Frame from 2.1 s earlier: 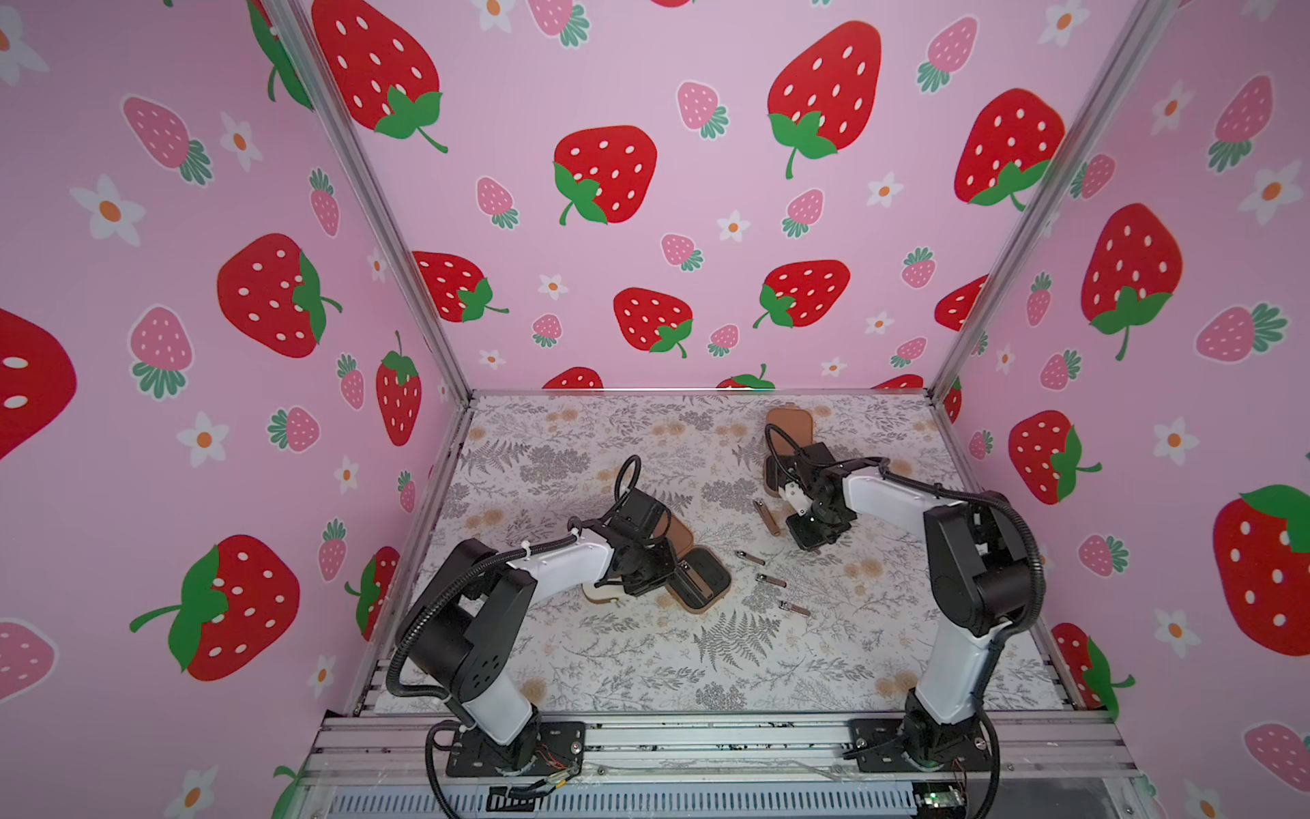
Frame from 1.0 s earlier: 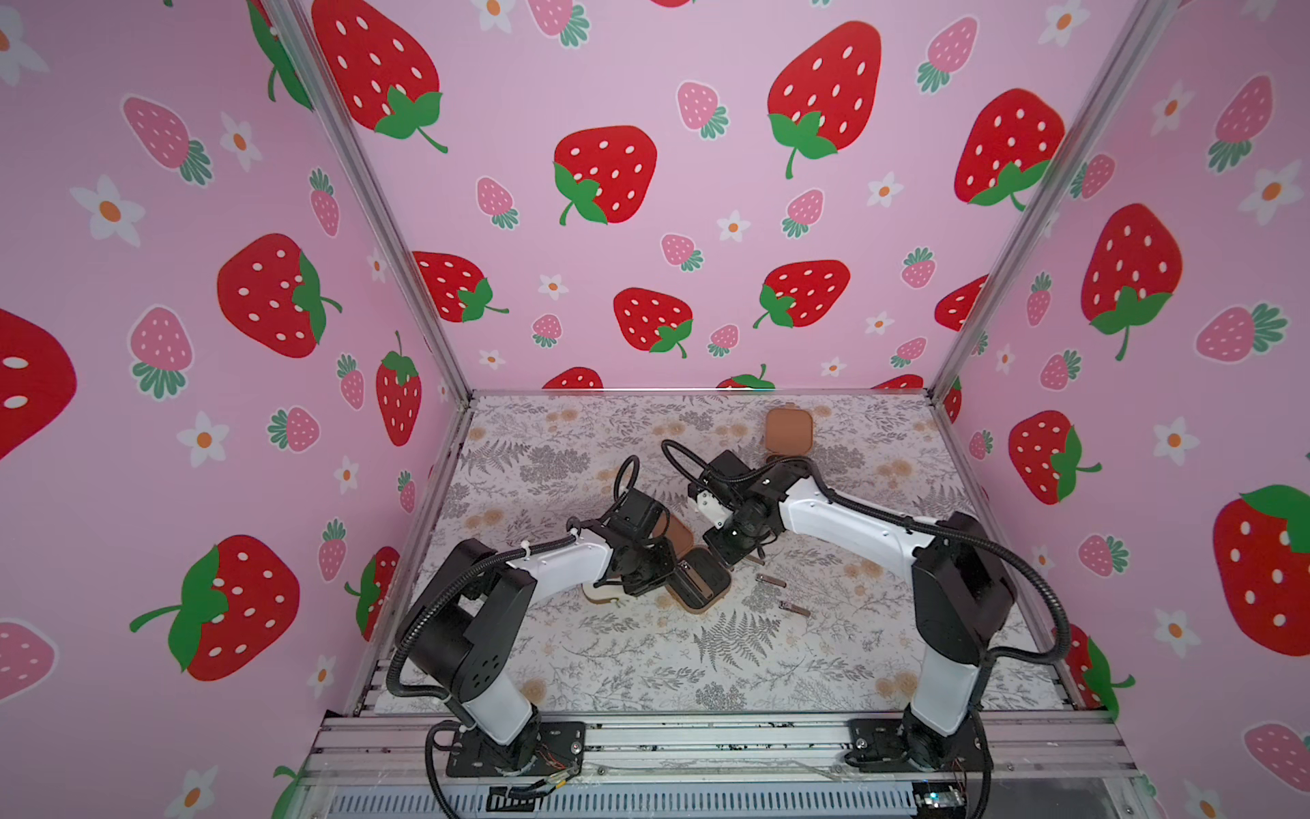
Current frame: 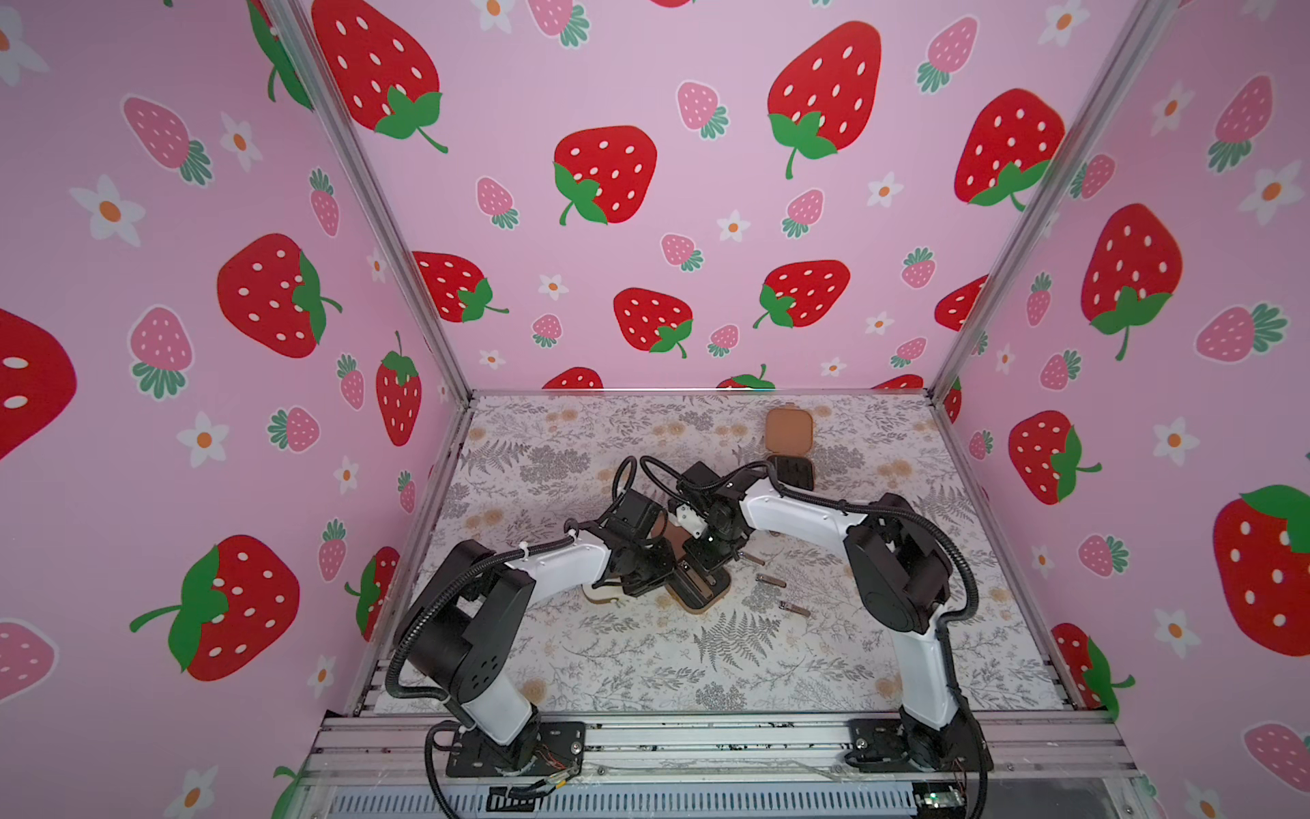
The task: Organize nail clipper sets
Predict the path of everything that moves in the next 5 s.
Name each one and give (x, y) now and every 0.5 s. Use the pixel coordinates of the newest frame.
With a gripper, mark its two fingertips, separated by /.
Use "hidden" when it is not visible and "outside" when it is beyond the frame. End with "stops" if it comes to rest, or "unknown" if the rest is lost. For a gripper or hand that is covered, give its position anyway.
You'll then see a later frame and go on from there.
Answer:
robot's right gripper: (698, 570)/(702, 567) (701, 569)/(705, 566) (704, 571)/(708, 567) (706, 573)/(710, 570) (706, 578)/(712, 573) (704, 575)/(714, 568) (704, 575)/(716, 567) (714, 559)/(724, 552) (696, 558)/(700, 556) stops

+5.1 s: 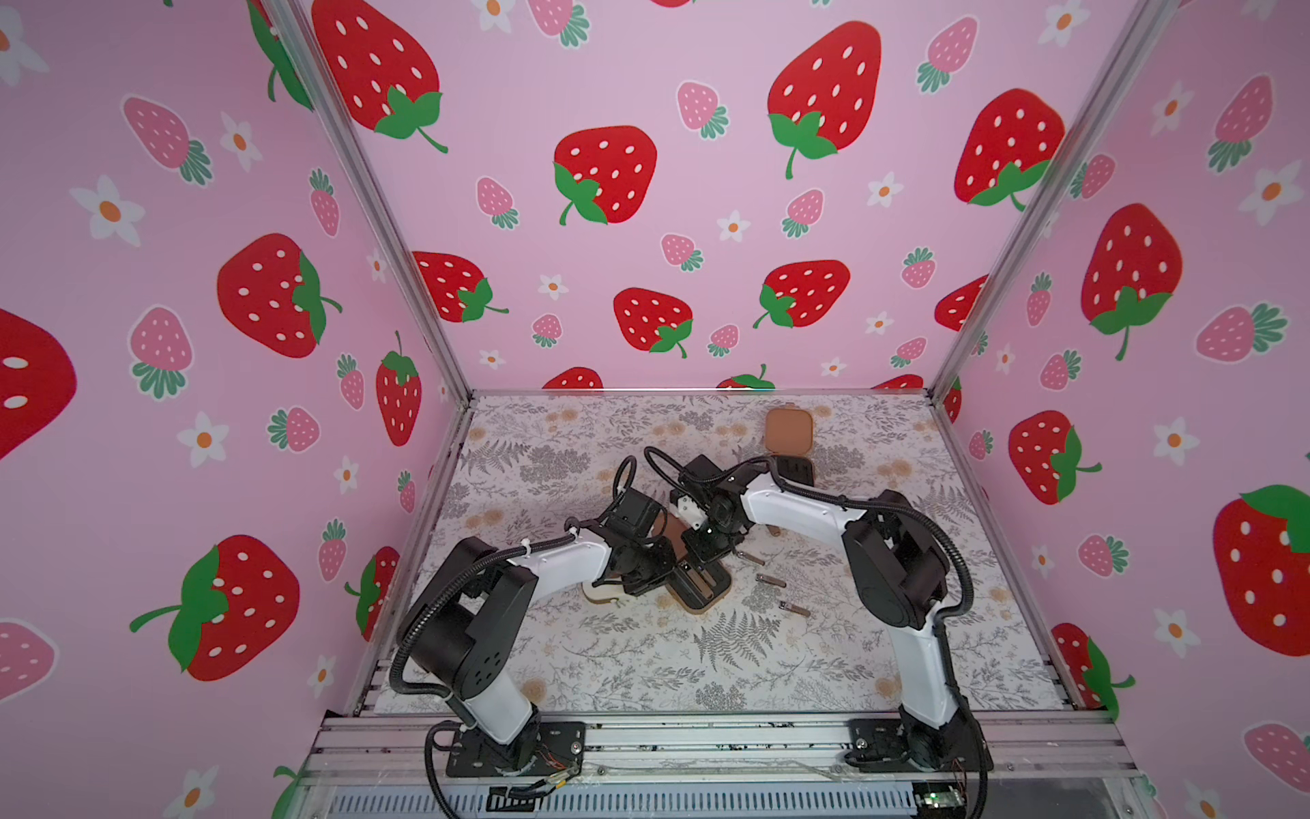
metal nail clipper: (770, 579) (770, 579) (770, 579) (770, 579) hidden hidden hidden hidden (704, 567) stops
robot's right gripper: (695, 564)/(699, 561) (699, 552)/(709, 546) (754, 562)/(769, 552) (769, 583)/(787, 567) (764, 583)/(775, 572) (765, 581)/(769, 577) (746, 554)/(750, 550) (709, 559)/(713, 555) stops

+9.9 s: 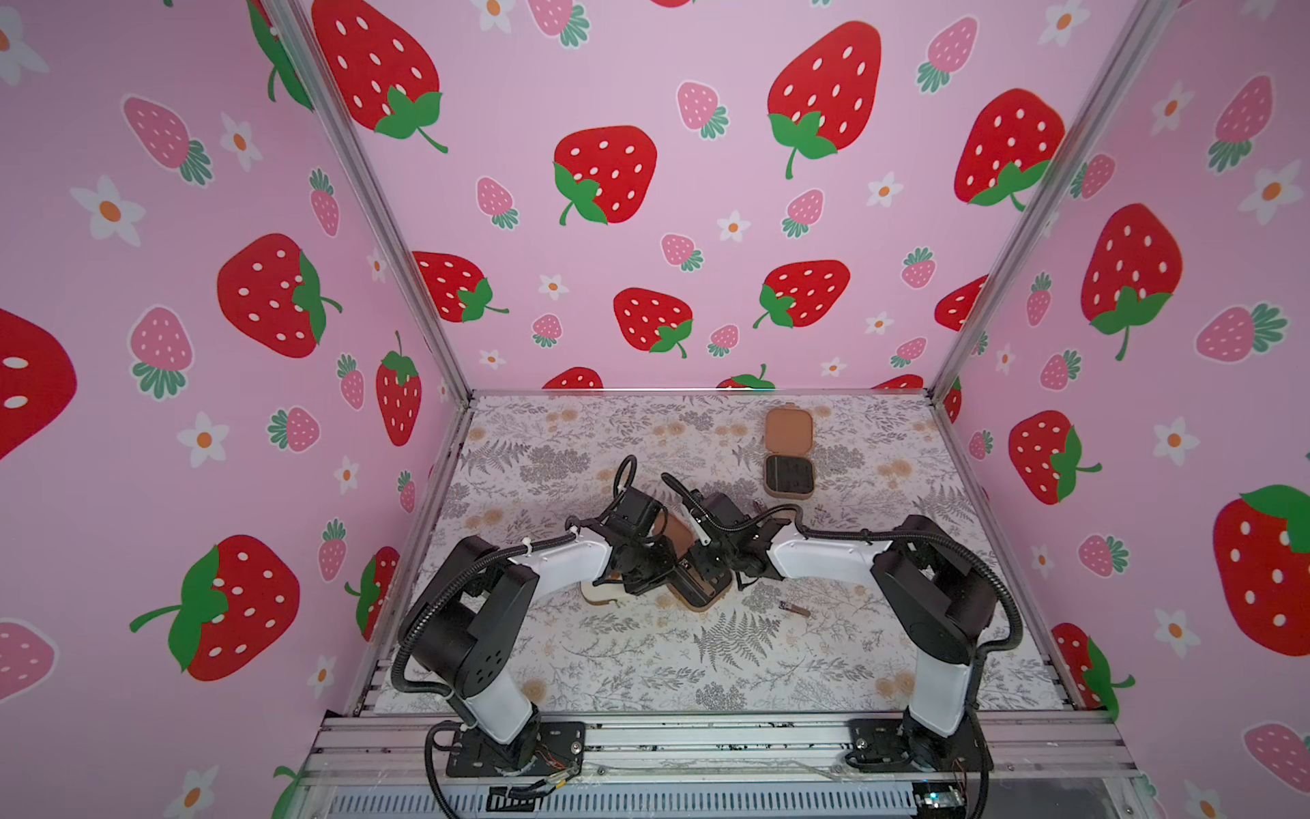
metal nail clipper: (710, 569) (710, 571) (710, 571) (708, 573) (707, 573) (710, 551) (706, 545) (702, 555) (696, 547) (693, 545) hidden
robot's left gripper: (678, 571)/(678, 571) (678, 571)/(678, 571) (677, 572)/(677, 572) (677, 572)/(677, 572) (675, 570)/(685, 566) (662, 533)/(690, 523) (634, 539)/(661, 525) (636, 536)/(661, 523) (641, 530)/(664, 518) (653, 527)/(676, 519) (687, 544)/(710, 539)
robot's right gripper: (703, 557)/(707, 555) (710, 551)/(718, 546) (722, 557)/(736, 547) (727, 576)/(736, 570) (729, 572)/(730, 571) (734, 560)/(736, 559) (729, 544)/(730, 544) (724, 556)/(725, 555) (714, 541)/(715, 541) (707, 536)/(718, 527) (718, 508)/(737, 497)

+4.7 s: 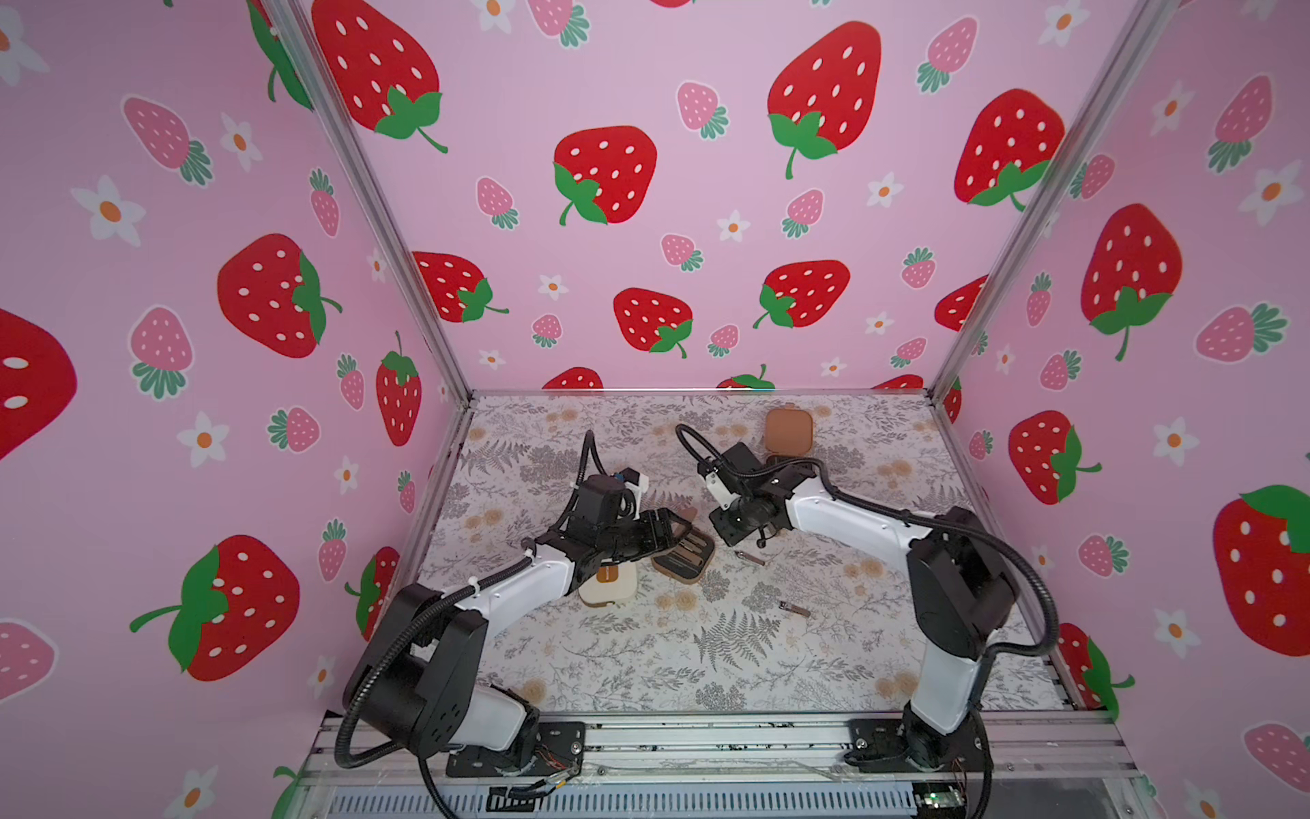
robot's right gripper: (718, 528)/(733, 517) (710, 520)/(725, 513) (702, 546)/(710, 544) (703, 550)/(711, 548) (706, 556)/(720, 554) (709, 560)/(718, 560) (703, 560)/(711, 561) (699, 561)/(709, 563) (690, 560)/(700, 565) (687, 559)/(696, 566) (680, 557)/(689, 566)

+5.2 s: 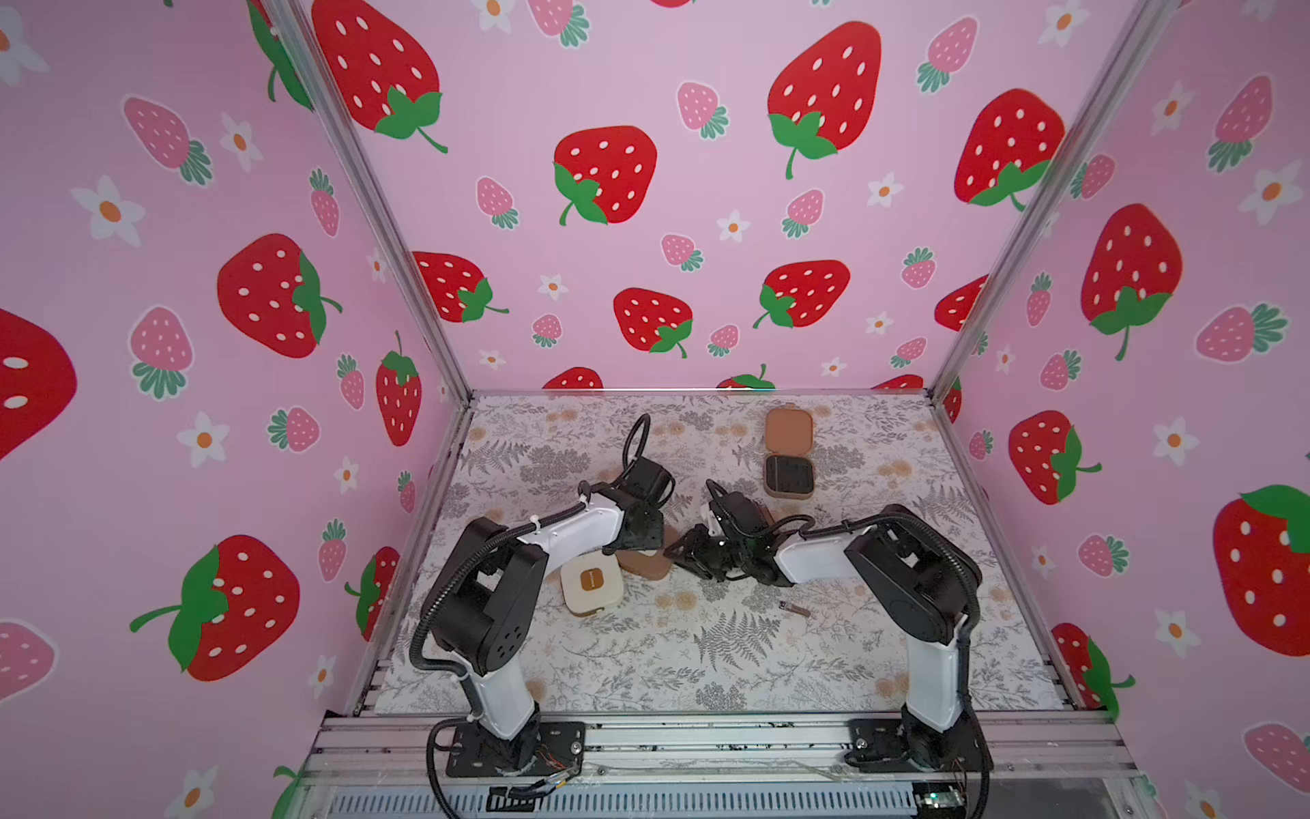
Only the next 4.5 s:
empty tan manicure case: (788, 452) (788, 452) (788, 452) (788, 452) (788, 452) (785, 454) (735, 493) (690, 544) (682, 565) (684, 565)
robot's left gripper: (628, 535)/(658, 533) (618, 503)/(651, 498) (624, 536)/(655, 529) (627, 543)/(657, 536) (627, 542)/(657, 535) (626, 546)/(656, 539) (608, 544)/(638, 535) (591, 544)/(621, 534) (592, 549)/(623, 539) (601, 558)/(630, 547)
robot's right gripper: (665, 554)/(674, 562) (677, 535)/(700, 540) (799, 472)/(825, 473) (809, 471)/(828, 471) (807, 475)/(818, 475) (807, 476)/(810, 476) (776, 471)/(779, 470) (724, 552)/(726, 550) (714, 568)/(720, 561) (728, 539)/(744, 525)

